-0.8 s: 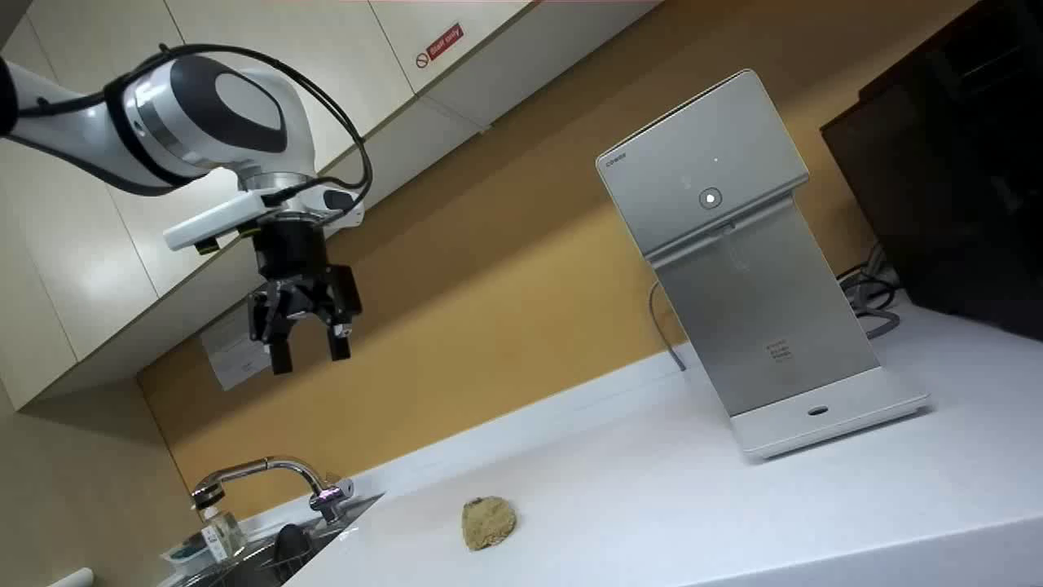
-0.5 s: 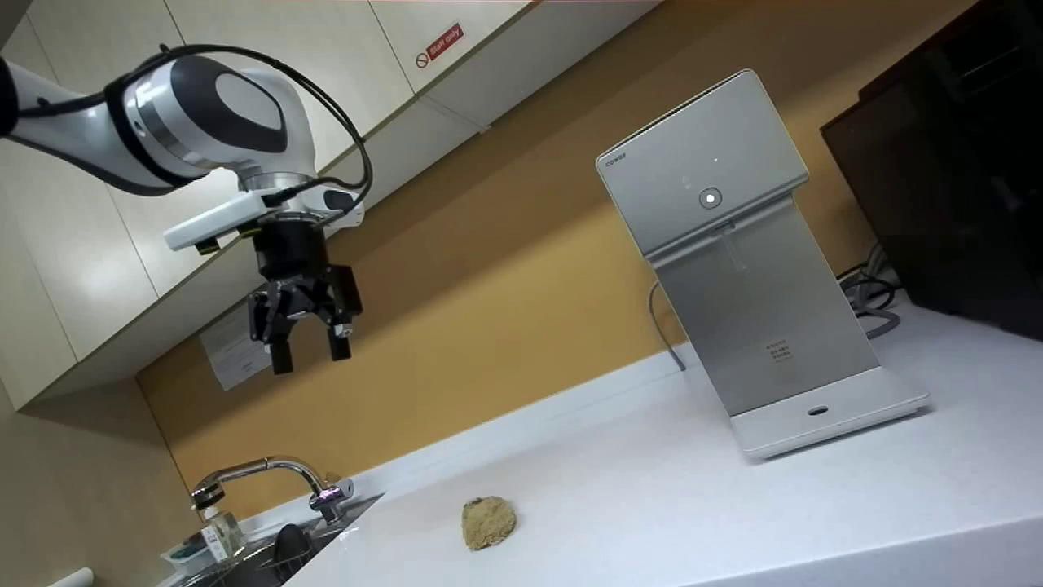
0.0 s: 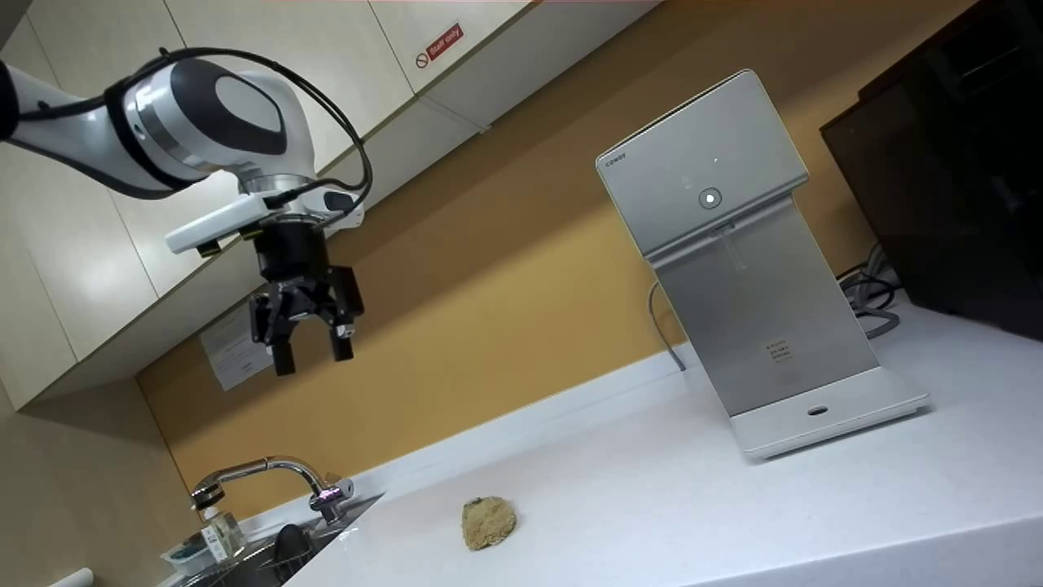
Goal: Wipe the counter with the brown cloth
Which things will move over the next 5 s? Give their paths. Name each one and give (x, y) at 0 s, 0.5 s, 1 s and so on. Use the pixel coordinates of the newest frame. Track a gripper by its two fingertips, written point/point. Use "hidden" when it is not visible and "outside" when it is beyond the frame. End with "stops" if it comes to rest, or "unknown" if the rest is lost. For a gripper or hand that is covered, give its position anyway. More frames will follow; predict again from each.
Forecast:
brown cloth: (489, 522) (489, 522) (489, 522) (489, 522) (489, 522) (489, 522) (493, 519) (503, 513) (546, 503) (516, 526) (467, 551)
gripper: (345, 361)/(290, 374) (388, 392)/(335, 416) (435, 436)/(383, 466) (440, 455)/(387, 486) (466, 500)/(414, 530) (482, 518)/(430, 540) (492, 519)/(457, 533) (496, 517)/(489, 520) (540, 506)/(539, 506) (530, 523)/(529, 523) (432, 577)/(432, 577)

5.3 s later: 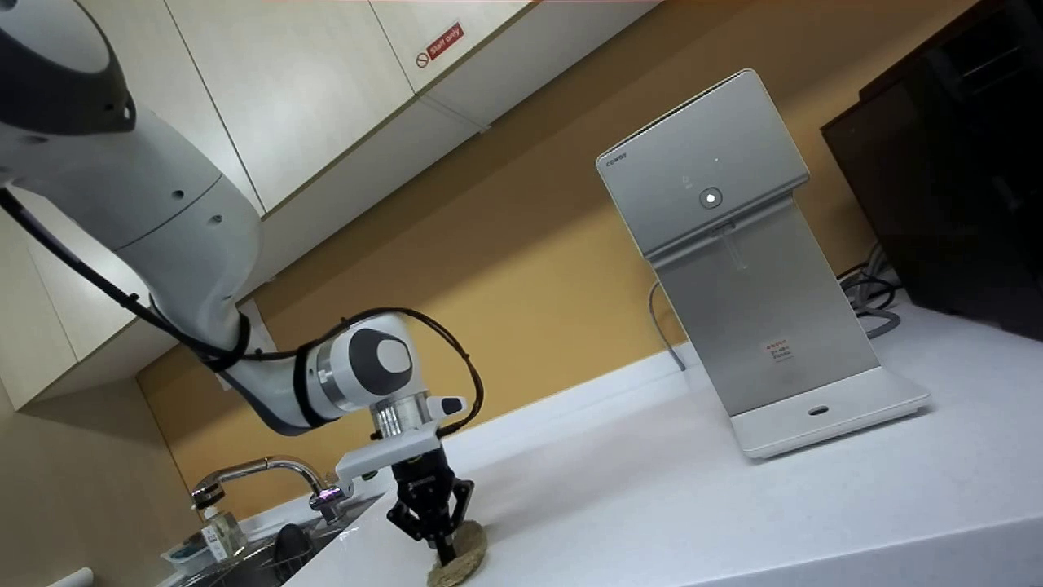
brown cloth: (458, 556) (557, 524) (533, 555) (504, 563) (479, 552) (453, 542) (470, 537) (496, 533) (523, 530) (481, 557) (487, 553)
gripper: (449, 566)/(448, 567) (548, 530)/(548, 530) (542, 567)/(542, 567) outside outside (432, 562)/(431, 562) (492, 508)/(492, 508) (545, 494)/(544, 494) (517, 538)/(516, 538) (472, 568)/(471, 568) (486, 541)/(460, 547)

